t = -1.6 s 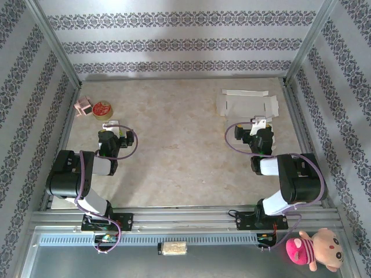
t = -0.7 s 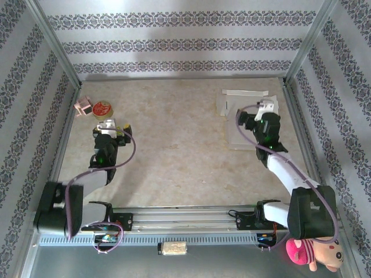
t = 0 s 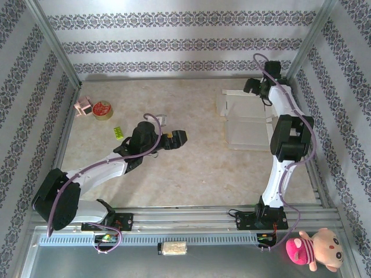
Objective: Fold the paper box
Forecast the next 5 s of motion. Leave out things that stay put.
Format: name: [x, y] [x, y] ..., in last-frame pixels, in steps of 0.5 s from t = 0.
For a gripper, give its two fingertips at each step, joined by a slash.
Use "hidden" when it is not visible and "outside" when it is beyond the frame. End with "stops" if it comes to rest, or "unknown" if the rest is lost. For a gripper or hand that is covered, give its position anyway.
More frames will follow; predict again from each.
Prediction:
white and yellow paper box: [248, 120] [246, 120] [245, 120] [242, 119] [220, 124] [185, 150] [182, 150] [185, 145] [187, 140] [189, 141] [189, 137]
robot's left gripper: [172, 135]/[186, 134] [171, 135]/[186, 136] [167, 135]/[183, 136] [163, 136]/[180, 136] [151, 136]/[168, 135] [137, 137]/[151, 130] [146, 148]/[148, 147] [149, 133]/[149, 133] [154, 125]/[154, 125] stops
robot's right gripper: [250, 89]/[268, 95] [271, 101]/[286, 110] [268, 105]/[278, 110] [270, 107]/[272, 108] [251, 107]/[252, 107] [208, 129]/[208, 129] [204, 127]/[205, 127] [199, 116]/[209, 110] [189, 113]/[193, 97] [188, 114]/[188, 110] [188, 114]/[190, 102]

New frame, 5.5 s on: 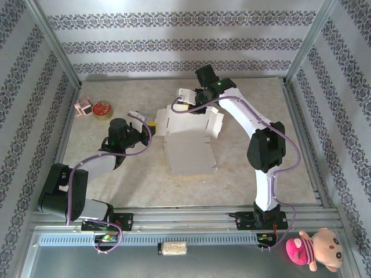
white and yellow paper box: [190, 138] [190, 138] [195, 131] [194, 129] [194, 130] [194, 130] [195, 130] [198, 130] stops
robot's left gripper: [157, 125]/[157, 125] [149, 120]/[159, 126] [144, 124]/[150, 119] [158, 111]/[160, 106] [157, 109]/[159, 105] [160, 110]/[161, 104] [167, 110]/[167, 105] [172, 110]/[172, 107] [173, 115]/[173, 111] [176, 111]/[176, 107] [173, 115]/[174, 111]

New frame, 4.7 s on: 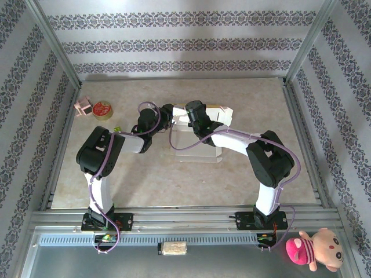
white and yellow paper box: [199, 132] [199, 133] [199, 134] [199, 134] [199, 134] [199, 135] [198, 136] [198, 137] [199, 137] [195, 142] [196, 144]
robot's left gripper: [177, 110]/[177, 107] [165, 118]/[166, 115] [167, 131]/[170, 130] [170, 127]/[175, 126] [174, 130]/[177, 129] [177, 128]/[180, 127] [180, 128]/[183, 127] [156, 110]/[165, 111] [168, 111]/[172, 113] [171, 115]/[172, 115] [177, 115]/[177, 116]
robot's right gripper: [193, 107]/[194, 106] [194, 108]/[195, 106] [195, 107]/[195, 106] [195, 107]/[195, 106] [195, 108]/[195, 106] [195, 108]/[195, 106] [195, 108]/[195, 107] [197, 110]/[197, 109] [196, 111]/[196, 109] [186, 127]/[189, 115] [202, 96]/[211, 94]

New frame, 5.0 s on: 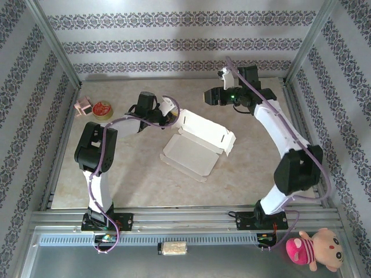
white and yellow paper box: [196, 144] [196, 145] [192, 146] [190, 145] [190, 140] [194, 143] [196, 146] [196, 147] [190, 154] [185, 158] [184, 157]
robot's left gripper: [177, 116]/[177, 116] [179, 117]/[179, 117] [180, 117]/[180, 118] [181, 116]/[181, 116] [182, 113]/[182, 113] [183, 114]/[183, 114] [183, 122]/[184, 122] [182, 128]/[184, 127] [177, 132]/[183, 134] [157, 106]/[165, 108] [157, 125]/[165, 127]
robot's right gripper: [203, 97]/[212, 96] [197, 118]/[203, 119] [195, 122]/[200, 123] [194, 124]/[200, 124] [196, 121]/[200, 120] [196, 116]/[201, 115] [195, 122]/[200, 120] [196, 123]/[201, 121] [199, 132]/[203, 129] [200, 136]/[209, 128] [209, 143]/[216, 141]

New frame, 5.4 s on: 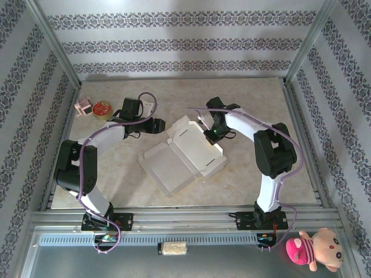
white and yellow paper box: [183, 155] [194, 144] [195, 140] [197, 136] [199, 141] [200, 146] [201, 150] stops
robot's left gripper: [157, 125]/[165, 126] [148, 110]/[155, 109] [156, 113]/[159, 113] [169, 114]/[171, 114] [174, 122]/[176, 121] [172, 132]/[175, 132] [172, 133]/[175, 133] [174, 127]/[177, 128] [175, 128]/[178, 129] [178, 127]/[180, 129] [179, 127]/[179, 127]
robot's right gripper: [211, 141]/[211, 141] [211, 118]/[211, 118] [208, 110]/[208, 110] [207, 111]/[207, 111] [205, 115]/[205, 114] [205, 120]/[205, 120] [204, 121]/[204, 121] [204, 120]/[204, 120] [203, 120]/[203, 120] [204, 120]/[204, 120] [201, 124]/[202, 117]

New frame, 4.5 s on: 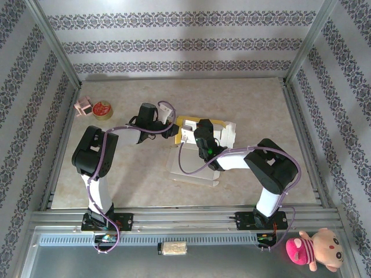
white and yellow paper box: [201, 149] [199, 149] [197, 149] [197, 150] [197, 151] [192, 151] [188, 152] stops
robot's left gripper: [178, 127]/[180, 129] [179, 127]/[179, 127] [182, 124]/[182, 124] [190, 119]/[190, 119] [191, 123]/[191, 123] [189, 123]/[191, 127] [190, 124]/[191, 125] [191, 122]/[192, 125] [191, 122]/[193, 125] [190, 119]/[193, 125] [192, 122]/[192, 122]
robot's right gripper: [204, 120]/[204, 120] [201, 124]/[202, 117] [207, 112]/[223, 101] [207, 115]/[216, 115] [201, 128]/[207, 128] [195, 134]/[201, 134] stops

